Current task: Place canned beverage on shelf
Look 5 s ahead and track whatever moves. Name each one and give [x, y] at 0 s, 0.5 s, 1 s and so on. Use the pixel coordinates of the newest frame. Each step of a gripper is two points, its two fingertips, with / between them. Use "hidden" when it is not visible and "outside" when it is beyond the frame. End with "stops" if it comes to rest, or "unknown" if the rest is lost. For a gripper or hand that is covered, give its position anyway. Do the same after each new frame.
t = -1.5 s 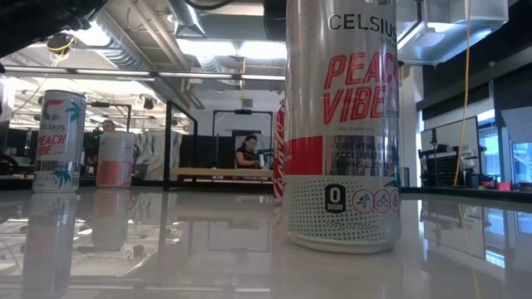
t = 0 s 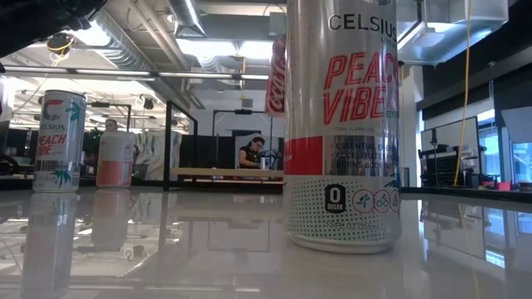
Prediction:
red Coca-Cola can: [291, 76] [294, 99] [298, 122] [299, 142] hidden hidden hidden hidden hidden hidden hidden
robot's left gripper: outside outside outside outside outside outside outside outside outside [136, 10]/[137, 7] [180, 49]/[180, 41]
robot's right gripper: [287, 50]/[286, 57] [295, 80]/[299, 83] [291, 94]/[295, 96] [289, 123]/[293, 124] [291, 124]/[294, 126] [292, 130]/[296, 132] [292, 132]/[297, 132] [298, 111]/[300, 114] [304, 64]/[302, 77] [327, 70]/[324, 79] [319, 66]/[317, 71]

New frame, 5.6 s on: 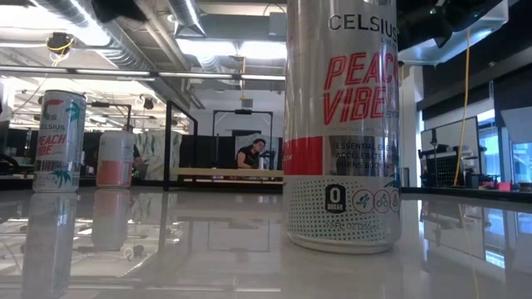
robot's left gripper: [149, 19]/outside [161, 12]/outside [168, 20]/outside [202, 27]/outside [110, 25]/outside outside outside outside outside outside outside
robot's right gripper: [313, 62]/[313, 69] [314, 67]/[313, 73] [314, 68]/[313, 74] [314, 68]/[313, 74] [313, 66]/[313, 72] [311, 52]/[310, 65] [311, 31]/[306, 47] [308, 38]/[305, 53] stops

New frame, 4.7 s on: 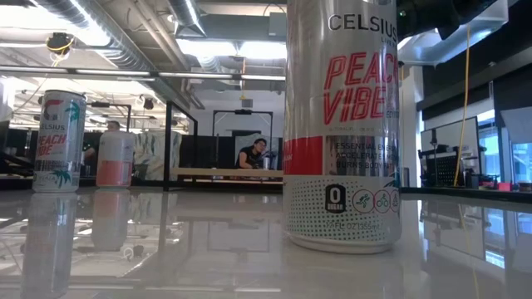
red Coca-Cola can: hidden hidden hidden [144, 68] [201, 80] [258, 92] [281, 107] [280, 113] [279, 118] [261, 117] [260, 145]
robot's left gripper: outside outside outside [149, 53]/[152, 38] [229, 44]/[239, 27] [267, 76]/[280, 66] [278, 97]/[286, 92] [285, 108]/[290, 106] [292, 108]/[287, 110] [268, 103]/[262, 97] [278, 126]/[263, 123]
robot's right gripper: [308, 38]/[305, 53] [308, 38]/[305, 53] [308, 39]/[305, 56] [311, 44]/[311, 59] [334, 30]/[340, 35] [333, 23]/[339, 24] [337, 40]/[345, 37] [342, 52]/[348, 47] [347, 61]/[351, 55] stops

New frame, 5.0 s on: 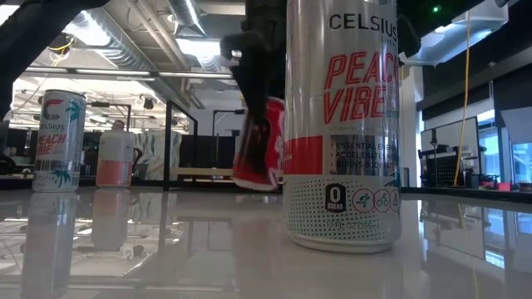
red Coca-Cola can: [260, 145] [273, 153] [247, 152] stops
robot's left gripper: [278, 126]/[263, 123] [282, 138]/[266, 135] [255, 136]/[239, 133] [258, 133]/[243, 129] [258, 131]/[244, 133] [259, 129]/[246, 131] [261, 118]/[247, 120] [240, 89]/[235, 85] [185, 70]/[189, 57] [193, 52]/[201, 26] [210, 82]/[216, 68]
robot's right gripper: [347, 61]/[350, 55] [346, 61]/[350, 55] [343, 53]/[345, 50] [342, 51]/[344, 48] [342, 51]/[344, 48] [342, 51]/[344, 48] [342, 51]/[344, 49] [340, 56]/[342, 52] [338, 52]/[341, 49] stops

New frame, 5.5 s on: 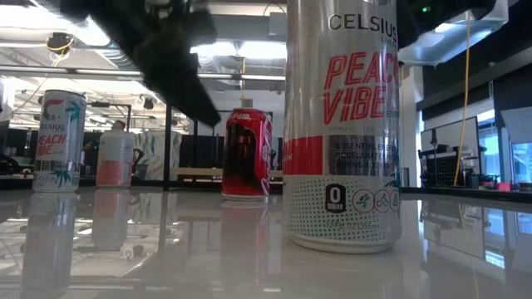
robot's left gripper: [216, 127]/[219, 123] [212, 146]/[216, 143] [217, 153]/[229, 155] [212, 149]/[229, 153] [202, 150]/[221, 158] [205, 128]/[223, 131] [228, 90]/[239, 73] [247, 112]/[261, 98] [248, 128]/[262, 118] [246, 131]/[260, 124] [251, 126]/[260, 121]
robot's right gripper: [328, 57]/[325, 60] [281, 116]/[288, 105] [265, 134]/[275, 123] [266, 140]/[274, 129] [265, 138]/[272, 131] [264, 137]/[268, 131] [293, 119]/[294, 117] [324, 149]/[319, 144] [321, 147]/[317, 141] stops

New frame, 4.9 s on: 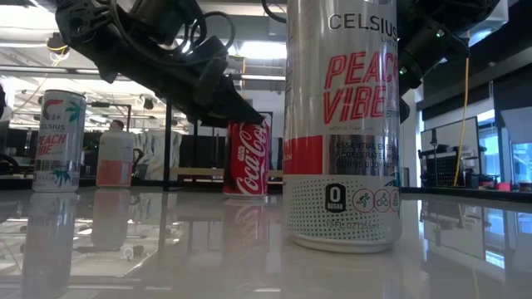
red Coca-Cola can: [247, 154] [254, 154] [261, 155] [269, 155] [272, 155] [272, 155] [272, 155] [271, 155] [274, 152] [290, 121] [293, 132]
robot's left gripper: [250, 127]/[260, 122] [260, 117]/[266, 112] [272, 106]/[278, 103] [276, 103]/[282, 98] [279, 99]/[285, 91] [282, 86]/[293, 76] [280, 117]/[289, 111] [280, 133]/[289, 130] [287, 123]/[292, 121] [296, 98]/[301, 96] [303, 97]/[306, 93]
robot's right gripper: [319, 145]/[316, 139] [318, 143]/[315, 138] [342, 112]/[330, 112] [380, 110]/[358, 113] [373, 114]/[356, 113] [376, 116]/[358, 115] stops

